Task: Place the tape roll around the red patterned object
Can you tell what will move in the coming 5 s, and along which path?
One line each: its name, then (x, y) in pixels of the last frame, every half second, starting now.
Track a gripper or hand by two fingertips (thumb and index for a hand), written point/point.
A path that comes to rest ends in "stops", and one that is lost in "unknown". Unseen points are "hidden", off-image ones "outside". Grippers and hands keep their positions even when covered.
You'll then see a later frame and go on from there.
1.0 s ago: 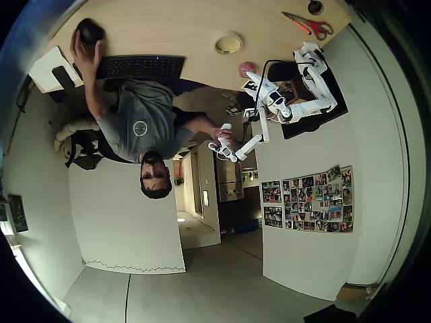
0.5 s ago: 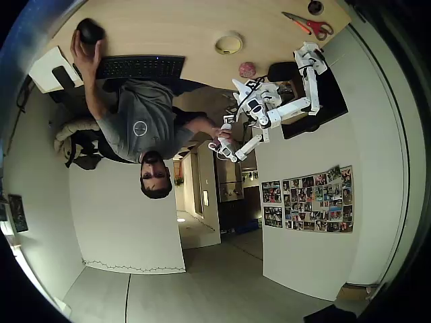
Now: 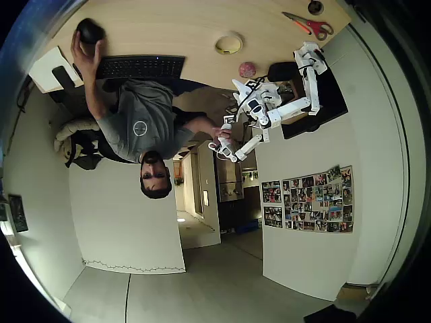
beige tape roll: (229, 44) (229, 44) (229, 44) (229, 44) (229, 44) (229, 44) (228, 45) (228, 46) (232, 77) (244, 81) (247, 71)
white robot gripper: (233, 79)/(235, 83) (234, 74)/(237, 79) (244, 57)/(245, 64) (253, 49)/(252, 60) (249, 46)/(245, 55) (246, 44)/(239, 51) (242, 43)/(237, 49) (238, 44)/(235, 49) (239, 67)/(238, 74) (249, 73)/(248, 79) (254, 67)/(250, 72)
human hand on the left: (100, 40)/(79, 31) (99, 41)/(77, 30) (101, 41)/(78, 31) (102, 41)/(79, 30) (103, 42)/(77, 31) (104, 43)/(76, 32) (104, 43)/(75, 32) (104, 42)/(74, 32) (103, 42)/(75, 32) (114, 63)/(88, 54) (127, 79)/(126, 77)
human hand on the right: (214, 143)/(230, 132) (212, 137)/(229, 126) (211, 128)/(228, 120) (213, 122)/(227, 117) (208, 118)/(223, 115) (204, 115)/(219, 113) (205, 120)/(220, 115) (208, 126)/(222, 119) (219, 138)/(233, 131) (224, 133)/(237, 126) (222, 131)/(237, 124)

